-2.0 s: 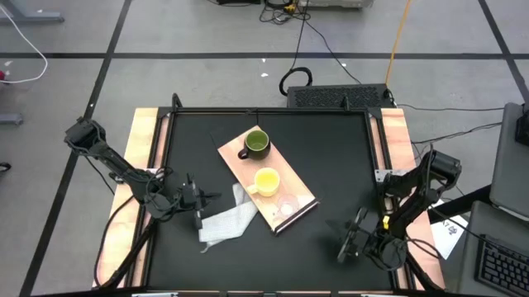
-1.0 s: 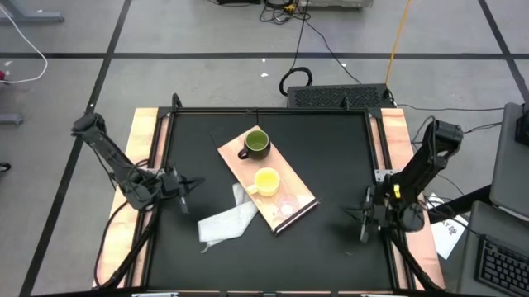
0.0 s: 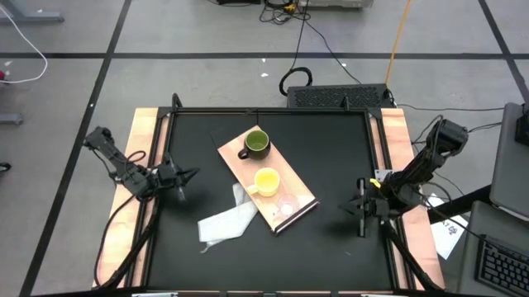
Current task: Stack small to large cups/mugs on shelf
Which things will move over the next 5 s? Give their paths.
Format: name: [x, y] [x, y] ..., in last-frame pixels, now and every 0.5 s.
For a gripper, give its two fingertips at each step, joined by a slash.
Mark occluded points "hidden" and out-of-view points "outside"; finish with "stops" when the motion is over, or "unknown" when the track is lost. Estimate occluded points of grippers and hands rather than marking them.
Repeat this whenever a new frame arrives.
left gripper: [199, 168]/[200, 170] [200, 168]/[201, 170] [202, 172]/[202, 173] [203, 172]/[203, 173] [204, 170]/[204, 172] [206, 169]/[206, 171] [206, 168]/[206, 170] [208, 170]/[208, 171] [209, 171]/[209, 173] [208, 169]/[208, 172] [213, 165]/[214, 174]
right gripper: [338, 205]/[338, 207] [341, 196]/[341, 198] [339, 206]/[340, 208] [331, 197]/[332, 199] [328, 195]/[329, 196] [325, 192]/[326, 194] [330, 186]/[330, 187] [334, 183]/[334, 185] [332, 187]/[332, 188] stops

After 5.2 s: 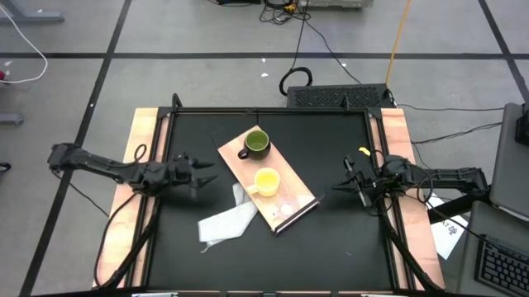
left gripper: [215, 163]/[217, 176] [220, 155]/[223, 168] [234, 151]/[236, 165] [239, 151]/[241, 164] [238, 147]/[241, 159] [239, 151]/[243, 164] [234, 150]/[241, 163] [236, 150]/[244, 162] [234, 148]/[243, 159] [235, 145]/[243, 157] [238, 145]/[245, 156]

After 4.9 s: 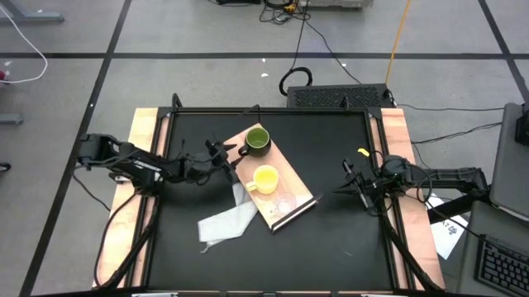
black mug with green interior: [257, 143] [257, 143] [257, 143] [257, 143] [256, 144] [255, 145] [251, 146] [247, 148] stops
left gripper: [237, 144]/[245, 156] [239, 145]/[246, 157] [242, 147]/[246, 154] [244, 150]/[246, 153] [243, 150]/[245, 153] [242, 151]/[244, 154] [239, 153]/[241, 155] [235, 154]/[237, 157] stops

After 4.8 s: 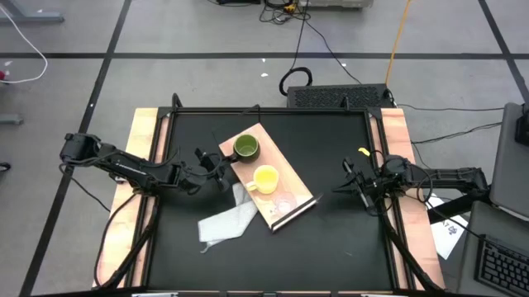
left gripper: [234, 155]/[236, 158] [234, 156]/[236, 158] [233, 160]/[236, 166] [229, 157]/[235, 166] [226, 154]/[233, 165] [225, 153]/[232, 164] [224, 153]/[231, 164] [223, 154]/[231, 164] [223, 156]/[230, 167] [219, 163]/[224, 169] [209, 167]/[210, 169]

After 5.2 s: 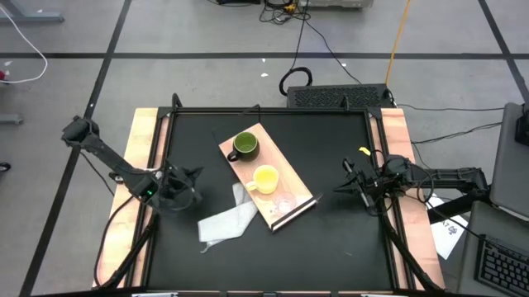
left gripper: [203, 167]/[203, 168] [199, 167]/[200, 168] [205, 176]/[205, 177] [210, 167]/[210, 169] stops

